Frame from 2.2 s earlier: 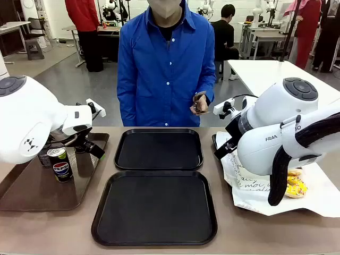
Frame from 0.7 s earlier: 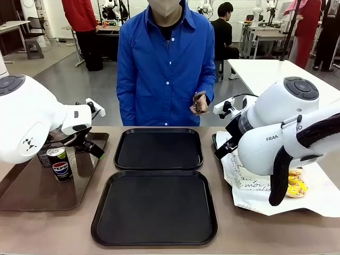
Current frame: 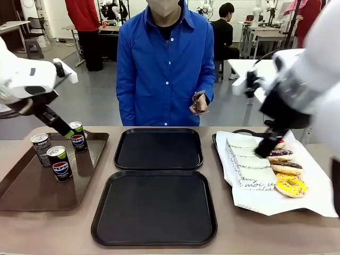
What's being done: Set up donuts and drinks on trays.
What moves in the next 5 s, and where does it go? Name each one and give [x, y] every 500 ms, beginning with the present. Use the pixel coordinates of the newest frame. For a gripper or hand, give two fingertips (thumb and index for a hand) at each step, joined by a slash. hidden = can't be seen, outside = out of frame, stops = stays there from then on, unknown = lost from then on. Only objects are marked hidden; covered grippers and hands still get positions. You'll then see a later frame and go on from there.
red glazed donut: [272, 145] [272, 145] [272, 145] [272, 145] [272, 145] [272, 145] [272, 145] [272, 145] [269, 137] [267, 127] [265, 117]
metal tongs: [199, 103] [198, 102] [196, 102] [194, 102] [194, 104] [207, 107] [247, 112] [287, 117] [287, 118] [276, 118] [266, 118]
hand on the right: [201, 104]/[194, 112] [200, 104]/[193, 111] [199, 104]/[192, 111] [198, 104]/[192, 111] [198, 104]/[195, 113] [210, 104]/[212, 116] [248, 108]/[253, 120] [285, 113]/[295, 124] [283, 113]/[292, 123] [271, 112]/[280, 120] [259, 112]/[267, 117]
robot's left gripper: [68, 135]/[49, 119] [60, 135]/[41, 118] [32, 113]/[18, 118] outside outside outside outside outside outside outside [23, 87]/[0, 101]
robot's right gripper: [280, 131]/[261, 155] [275, 132]/[258, 156] [304, 122]/[284, 123] outside/[337, 99] outside outside outside stops

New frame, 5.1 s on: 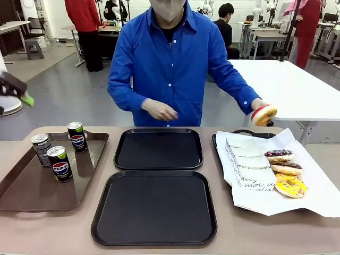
red glazed donut: [264, 115] [260, 113] [253, 106] [213, 104] [165, 103] [155, 120] [153, 142] [167, 178] [186, 214] stops
white printed paper box: [242, 146] [242, 146] [238, 136] [203, 129] [161, 123] [154, 136] [156, 155] [170, 186] [189, 218] stops
metal tongs: [264, 118] [251, 117] [245, 113] [221, 109] [192, 105] [194, 102] [203, 98] [209, 97] [211, 98] [209, 97] [206, 98]
hand on the left: [176, 113]/[177, 118] [218, 131]/[220, 141] [223, 127]/[227, 137] [191, 119]/[193, 129] [151, 112]/[150, 122] [143, 124]/[141, 135] [142, 140]/[140, 154] [155, 172]/[153, 189] [168, 190]/[167, 206] [152, 126]/[150, 133] outside
hand on the right: [257, 112]/[264, 116] [247, 114]/[253, 119] [242, 109]/[246, 117] [221, 106]/[222, 113] [197, 104]/[194, 110] [200, 104]/[194, 109] [209, 104]/[202, 110] [214, 103]/[206, 109] [215, 102]/[206, 109] [211, 104]/[202, 110] [207, 104]/[198, 110]
robot's left gripper: [29, 100]/[3, 109] [49, 137]/[20, 137] [52, 139]/[23, 139] [52, 138]/[23, 138] [51, 138]/[22, 138] [50, 149]/[21, 145] [54, 153]/[26, 149] [62, 148]/[34, 146] [70, 154]/[43, 154] stops

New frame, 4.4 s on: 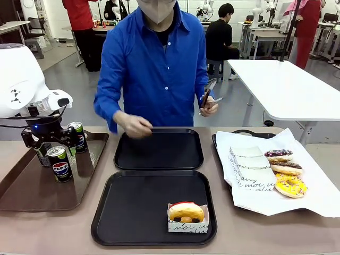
black Pepsi can: [60, 164] [59, 164] [58, 165] [57, 165] [57, 165] [50, 156] [41, 150] [35, 149] [45, 159] [79, 185] [103, 211]
dark donut with sprinkles: [279, 156] [279, 156] [279, 156] [279, 156] [279, 156] [279, 156] [279, 155] [278, 155] [275, 149] [269, 137] [261, 128]
metal tongs: [209, 97] [207, 98] [204, 99] [202, 100] [223, 102] [259, 110] [282, 117] [293, 125] [292, 127] [273, 123] [256, 121]
hand on the left: [152, 126]/[150, 133] outside outside outside outside outside outside outside outside [142, 108]/[141, 116] [171, 118]/[172, 125]
hand on the right: [212, 104]/[203, 110] [208, 104]/[199, 110] [204, 104]/[196, 109] [200, 104]/[192, 109] [224, 104]/[223, 113] [257, 107]/[267, 116] [278, 113]/[291, 121] [290, 119]/[301, 129] [289, 121]/[298, 131] [269, 120]/[278, 125] [253, 118]/[261, 121]
robot's left gripper: [73, 154]/[46, 154] [72, 156]/[45, 156] [70, 158]/[47, 157] [63, 160]/[54, 159] [59, 160]/[58, 160] [63, 153]/[46, 152] [44, 138]/[24, 136] [44, 141]/[24, 138] [55, 147]/[36, 144] [97, 184]/[81, 173] [119, 210]/[105, 196]

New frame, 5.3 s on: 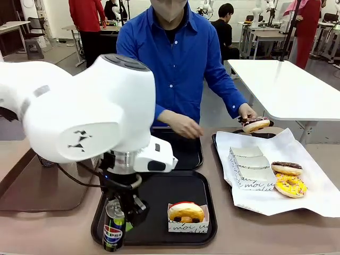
black Pepsi can: [114, 226] [131, 216] [136, 210] [138, 207] [144, 197] [148, 189] stops
dark donut with sprinkles: [256, 124] [253, 115] [243, 108] [201, 99] [165, 100] [156, 112] [159, 115] [177, 133] [184, 149] stops
white printed paper box: [246, 156] [245, 153] [216, 136] [173, 125] hidden hidden hidden [176, 140] [185, 154] stops
metal tongs: [246, 120] [242, 115] [236, 111] [212, 105] [191, 102] [184, 105] [193, 93] [209, 96] [211, 95] [208, 95] [199, 95]
hand on the left: [201, 129]/[202, 135] [228, 143]/[229, 154] [209, 129]/[208, 139] outside outside outside outside [166, 138]/[168, 146] [173, 145]/[175, 156] [145, 109]/[142, 115] outside
hand on the right: [244, 117]/[253, 120] [240, 113]/[247, 117] [233, 109]/[239, 115] [213, 103]/[214, 111] [196, 99]/[192, 106] [188, 99]/[184, 107] [199, 95]/[196, 106] [210, 99]/[202, 106] [214, 99]/[205, 105] [208, 100]/[200, 106] [199, 101]/[191, 106]
robot's left gripper: [129, 227]/[115, 211] [144, 223]/[131, 209] [149, 209]/[134, 197] [149, 211]/[135, 199] [156, 195]/[141, 187] [159, 188]/[145, 180] [159, 187]/[140, 176] [158, 185]/[136, 172] [134, 170]/[109, 157] [100, 162]/[75, 153] [100, 162]/[75, 153]

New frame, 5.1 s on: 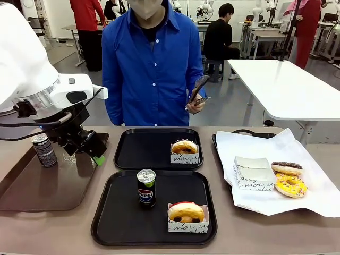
black soda can with white text: [44, 150] [44, 150] [44, 150] [44, 150] [44, 150] [44, 150] [44, 150] [44, 150] [44, 150] [44, 150] [40, 142]
chocolate glazed donut: [287, 168] [287, 168] [287, 168] [287, 168] [287, 168] [287, 168] [284, 164] [280, 158] [272, 125] [258, 111] [257, 108]
metal tongs: [197, 95] [193, 95] [216, 102] [246, 110] [276, 120] [310, 137] [309, 137] [305, 130] [269, 117] [243, 116] [241, 116]
hand on the left: outside outside outside outside outside outside outside outside [156, 116]/[156, 122] [209, 121]/[211, 127] [222, 137]/[224, 145]
hand on the right: [198, 101]/[189, 106] [192, 102]/[184, 107] [215, 105]/[214, 111] [245, 108]/[252, 116] [275, 114]/[288, 124] [308, 129]/[318, 144] [306, 131]/[315, 144] [301, 124]/[310, 133] [268, 114]/[279, 119] [240, 113]/[246, 118] [237, 112]/[243, 118]
robot's left gripper: [100, 162]/[75, 153] [100, 161]/[75, 151] [58, 119]/[29, 114] [53, 111]/[24, 114] [50, 113]/[20, 114] [49, 123]/[21, 123] [46, 133]/[19, 133] [48, 137]/[22, 138] [53, 143]/[27, 144] [48, 152]/[41, 152] [50, 149]/[42, 149]

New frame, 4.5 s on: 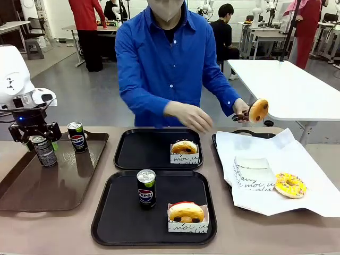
black soda can with white text: [44, 150] [40, 142] [37, 134] [22, 123] [24, 121] [50, 120] [85, 130] [83, 144] [15, 147] [3, 143] [28, 139]
chocolate glazed donut: [258, 111] [257, 108] [256, 105] [244, 97] [201, 90] [161, 101] [163, 120] [178, 143] [184, 175] [185, 182] [185, 182]
white printed paper box: [252, 167] [251, 166] [251, 165] [221, 142] [171, 117] [155, 119] [164, 127] [180, 151] [185, 180] [185, 185] [185, 185]
metal tongs: [243, 116] [241, 116] [238, 115] [231, 110] [209, 103] [185, 102] [191, 99] [213, 92] [218, 91] [216, 91] [209, 93]
hand on the left: [209, 121]/[211, 127] [222, 137]/[224, 145] [234, 153]/[237, 162] [209, 132]/[211, 141] [160, 106]/[161, 115] [146, 108]/[146, 116] [153, 117]/[153, 127] [164, 143]/[166, 155] [170, 170]/[171, 185] [146, 123]/[144, 130] outside
hand on the right: [240, 113]/[246, 118] [237, 112]/[243, 118] [235, 112]/[241, 117] [232, 108]/[232, 115] [214, 102]/[209, 109] [190, 98]/[190, 107] [197, 97]/[196, 105] [218, 95]/[211, 102] [221, 95]/[214, 102] [218, 96]/[211, 102] [210, 97]/[202, 103]
robot's left gripper: [48, 152]/[41, 152] [50, 149]/[42, 149] [49, 139]/[33, 139] [25, 117]/[6, 117] [28, 120]/[9, 121] [57, 113]/[41, 112] [98, 129]/[85, 127] [85, 143]/[73, 140] outside outside outside

